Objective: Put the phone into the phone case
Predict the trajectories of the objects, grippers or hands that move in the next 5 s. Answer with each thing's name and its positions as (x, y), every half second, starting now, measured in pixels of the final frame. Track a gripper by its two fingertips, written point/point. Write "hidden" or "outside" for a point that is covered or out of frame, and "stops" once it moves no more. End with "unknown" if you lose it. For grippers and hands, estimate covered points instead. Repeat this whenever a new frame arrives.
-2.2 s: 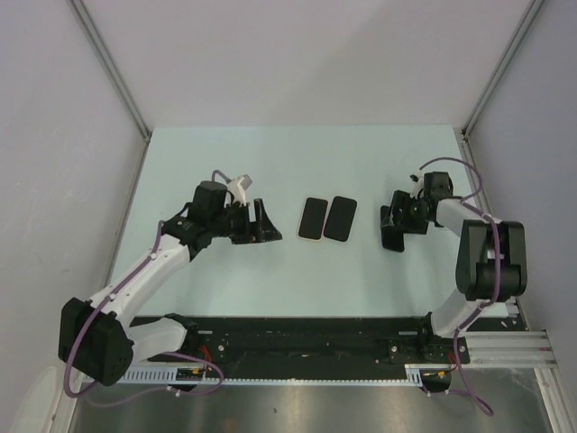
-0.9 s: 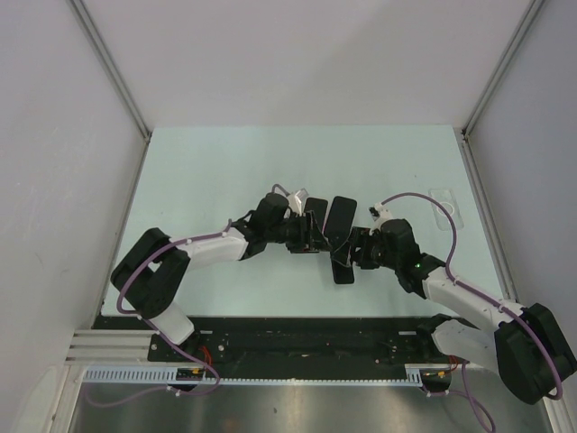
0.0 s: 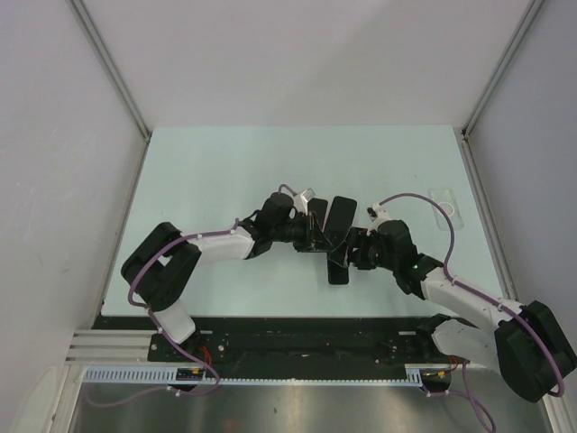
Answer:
black phone: (338, 260) (318, 258) (298, 256) (267, 252) (262, 255) (259, 253) (252, 250) (252, 252) (256, 266) (264, 265) (271, 264)
clear phone case: (445, 208) (445, 208) (445, 208) (445, 208) (445, 208) (444, 211) (403, 235) (347, 272) (324, 276) stops
robot's left gripper: (333, 249)/(334, 249) (326, 256)/(326, 256) (299, 249)/(299, 249) (264, 244)/(264, 244) (260, 247)/(260, 247) (257, 245)/(257, 245) (249, 243)/(249, 243) (249, 245)/(249, 245) (253, 258)/(253, 258) (263, 263)/(263, 263) (268, 255)/(268, 255)
robot's right gripper: (330, 255)/(346, 256) (341, 233)/(361, 235) (451, 218)/(458, 231) (444, 203)/(457, 212) (436, 200)/(449, 202) (434, 206)/(434, 206) (392, 226)/(392, 226) (334, 266)/(334, 266) (306, 264)/(314, 267) (282, 270)/(296, 267) (296, 268)/(311, 266)

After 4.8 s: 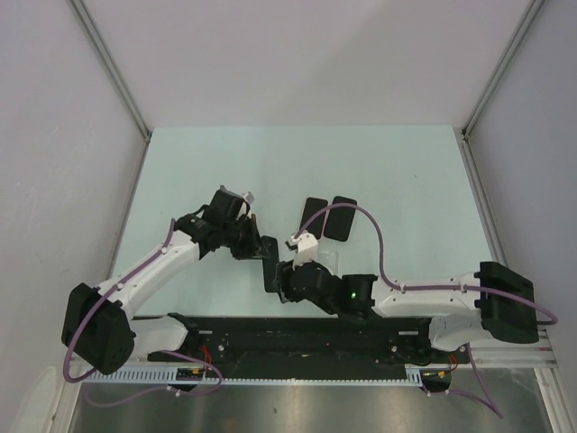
black phone: (270, 264) (285, 263) (299, 263) (304, 265) (309, 267) (311, 270) (314, 271) (317, 272) (317, 273) (314, 272) (311, 272)
clear phone case: (323, 275) (323, 275) (323, 275) (322, 275) (322, 275) (322, 275) (318, 275) (315, 274) (315, 274) (312, 273) (308, 273)
robot's left gripper: (268, 255)/(268, 255) (280, 254)/(280, 254) (303, 252)/(303, 252) (313, 254)/(313, 254) (312, 256)/(312, 256) (313, 259)/(314, 259) (312, 258)/(313, 258) (319, 261)/(328, 262) (298, 260)/(308, 260) (290, 270)/(297, 269) (289, 264)/(289, 264)
robot's right gripper: (275, 282)/(290, 275) (333, 255)/(344, 256) (339, 265)/(347, 267) (331, 263)/(338, 265) (331, 263)/(338, 265) (330, 263)/(337, 266) (329, 270)/(336, 272) (324, 269)/(329, 271) stops

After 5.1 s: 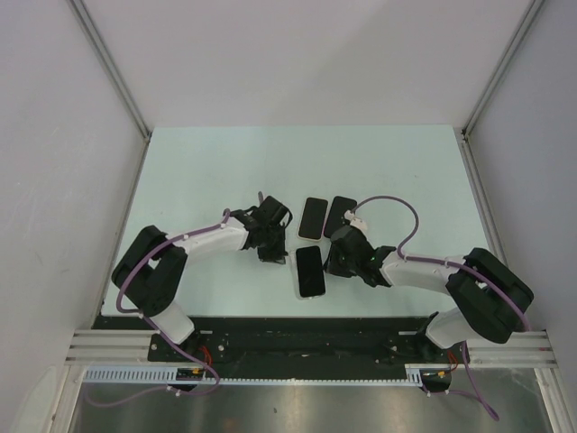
robot's left gripper: (284, 262)/(284, 262) (291, 267)/(291, 267) (294, 267)/(294, 267) (294, 267)/(294, 267) (288, 267)/(292, 266) (291, 267)/(297, 266) (291, 269)/(298, 267) (283, 272)/(285, 271) (290, 273)/(290, 273) stops
robot's right gripper: (325, 267)/(330, 268) (324, 267)/(330, 268) (323, 266)/(329, 267) (323, 266)/(331, 266) (329, 264)/(340, 265) (320, 271)/(332, 272) (318, 268)/(330, 270) (314, 270)/(327, 272) (304, 269)/(317, 271) (305, 265)/(315, 269) (300, 269)/(307, 273)

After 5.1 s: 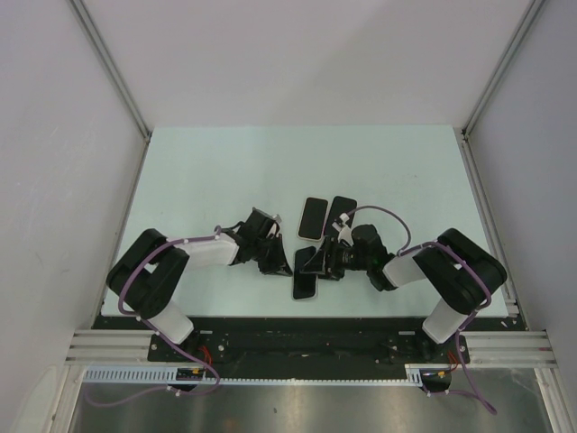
black phone: (305, 272) (305, 272) (304, 264) (306, 264) (310, 260) (313, 258) (314, 258) (315, 260) stops
clear phone case: (305, 273) (305, 273) (304, 264) (306, 264) (310, 260) (313, 258) (314, 258) (315, 260) stops
robot's left gripper: (291, 274)/(291, 274) (283, 276)/(285, 275) (289, 267)/(295, 265) (297, 265)/(298, 265) (300, 261)/(300, 261) (302, 259)/(302, 259) (303, 259)/(303, 259) (304, 262)/(304, 262) (308, 265)/(308, 265) stops
robot's right gripper: (300, 270)/(307, 274) (305, 271)/(308, 273) (305, 263)/(307, 264) (303, 264)/(306, 266) (308, 255)/(311, 258) (313, 248)/(314, 251) (315, 249)/(315, 249) (314, 252)/(314, 253) (319, 245)/(321, 247) (321, 242)/(321, 242) (318, 242)/(318, 242)

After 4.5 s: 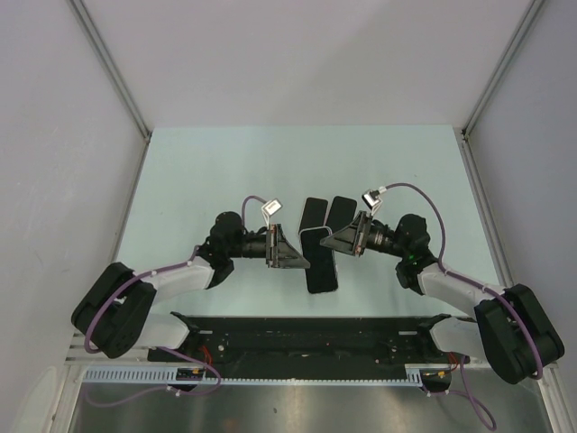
black phone: (318, 260) (318, 262) (317, 259) (316, 256) (314, 255) (313, 263) (312, 273) (311, 269) (306, 259) (296, 239) (286, 219)
clear phone case: (318, 260) (318, 262) (317, 259) (316, 256) (314, 255) (313, 263) (312, 273) (311, 269) (306, 259) (296, 239) (286, 219)
robot's left gripper: (309, 265)/(310, 265) (311, 266)/(311, 266) (311, 266)/(311, 266) (310, 259)/(310, 259) (308, 258)/(308, 258) (304, 263)/(304, 263) (305, 277)/(305, 277) (306, 273)/(306, 273) (296, 258)/(296, 258) (275, 221)/(275, 221) (280, 214)/(281, 213)
robot's right gripper: (321, 241)/(321, 241) (318, 243)/(319, 243) (322, 258)/(325, 258) (325, 271)/(327, 272) (326, 271)/(326, 271) (324, 264)/(327, 264) (323, 248)/(326, 247) (325, 242)/(325, 242) (327, 242)/(336, 240) (337, 245)/(348, 242) (340, 247)/(351, 244)

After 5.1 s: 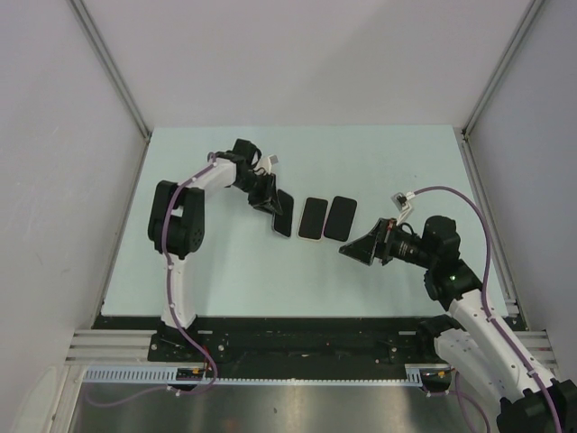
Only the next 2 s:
robot's left gripper: (278, 214)/(282, 214) (262, 211)/(277, 208) (246, 205)/(265, 208) (248, 228)/(269, 235) (250, 227)/(270, 235)
robot's right gripper: (341, 248)/(352, 245) (341, 248)/(354, 247) (348, 245)/(363, 244) (357, 241)/(375, 240) (358, 234)/(376, 234)

